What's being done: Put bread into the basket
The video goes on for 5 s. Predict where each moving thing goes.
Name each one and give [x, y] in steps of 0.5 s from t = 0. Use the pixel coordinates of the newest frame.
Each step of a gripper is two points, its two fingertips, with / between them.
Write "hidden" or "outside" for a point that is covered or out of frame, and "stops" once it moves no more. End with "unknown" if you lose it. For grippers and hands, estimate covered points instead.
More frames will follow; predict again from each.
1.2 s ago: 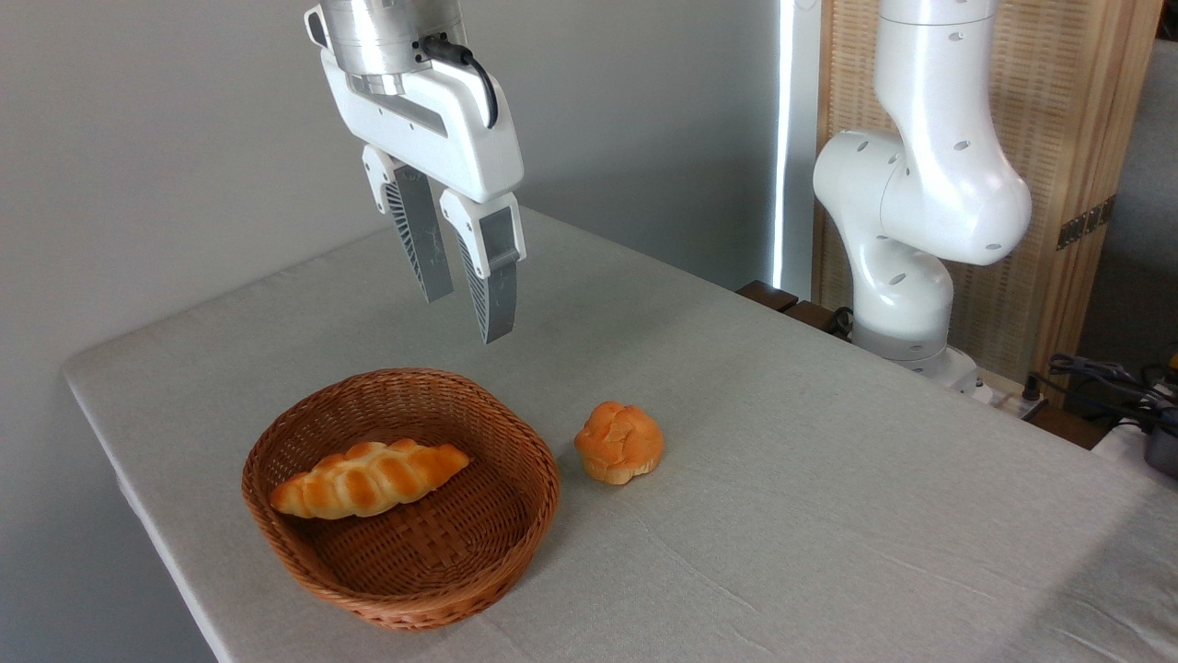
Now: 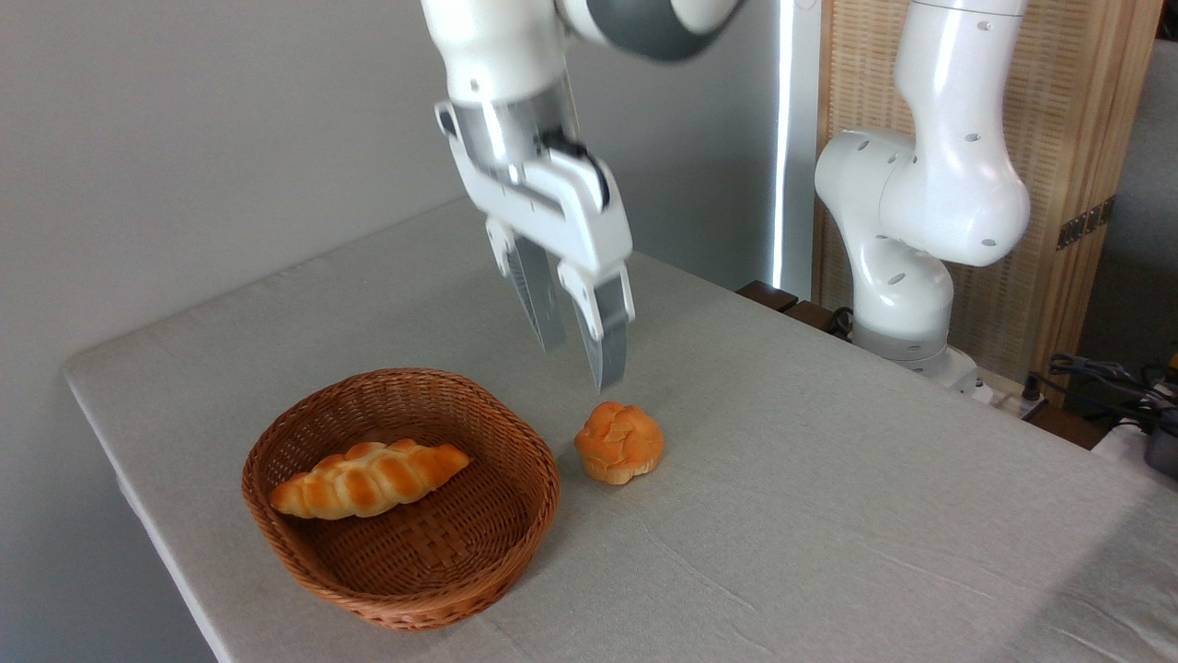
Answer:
round bread roll: [620, 444] [621, 444] [622, 444] [624, 445] [622, 445] [597, 425] [526, 403] [398, 482] [389, 518] stops
robot gripper: [554, 346]/[611, 389] [578, 401]/[629, 443] [600, 418]/[650, 459] [606, 425]/[648, 458] [609, 429]/[640, 451] [587, 405]/[612, 425] [521, 380]/[539, 400] [403, 451]/[412, 480] [393, 461]/[406, 498] [410, 397]/[445, 441] [439, 324]/[502, 367]

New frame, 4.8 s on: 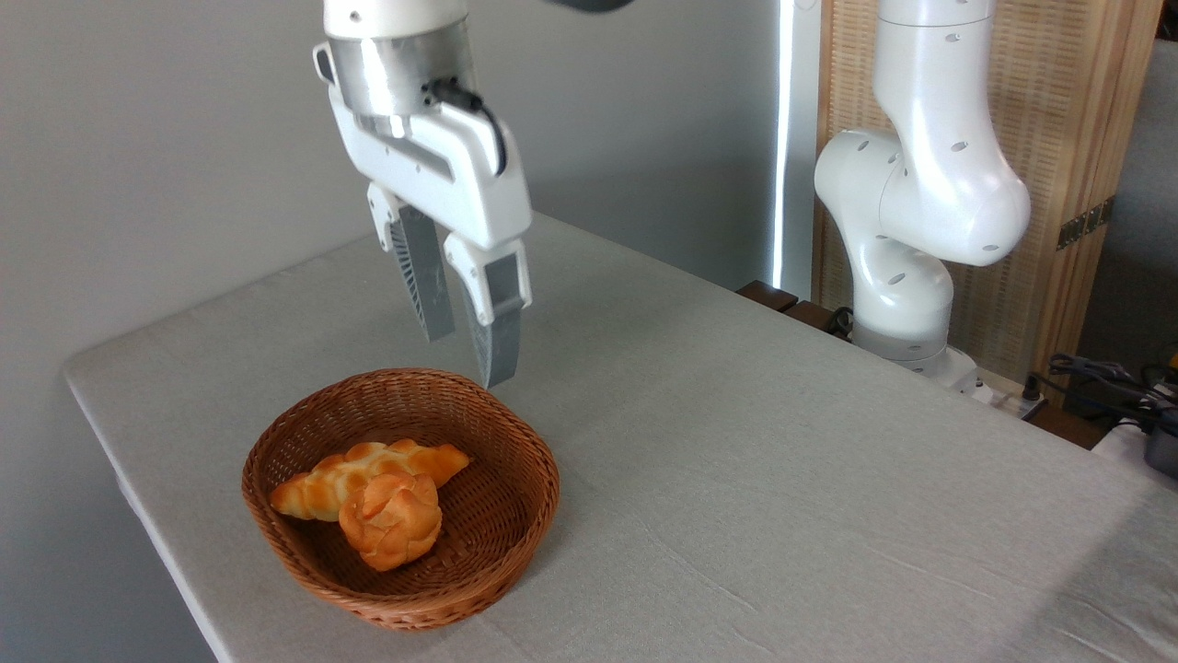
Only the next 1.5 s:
robot gripper: [440, 337]/[501, 383] [438, 310]/[504, 351] stops

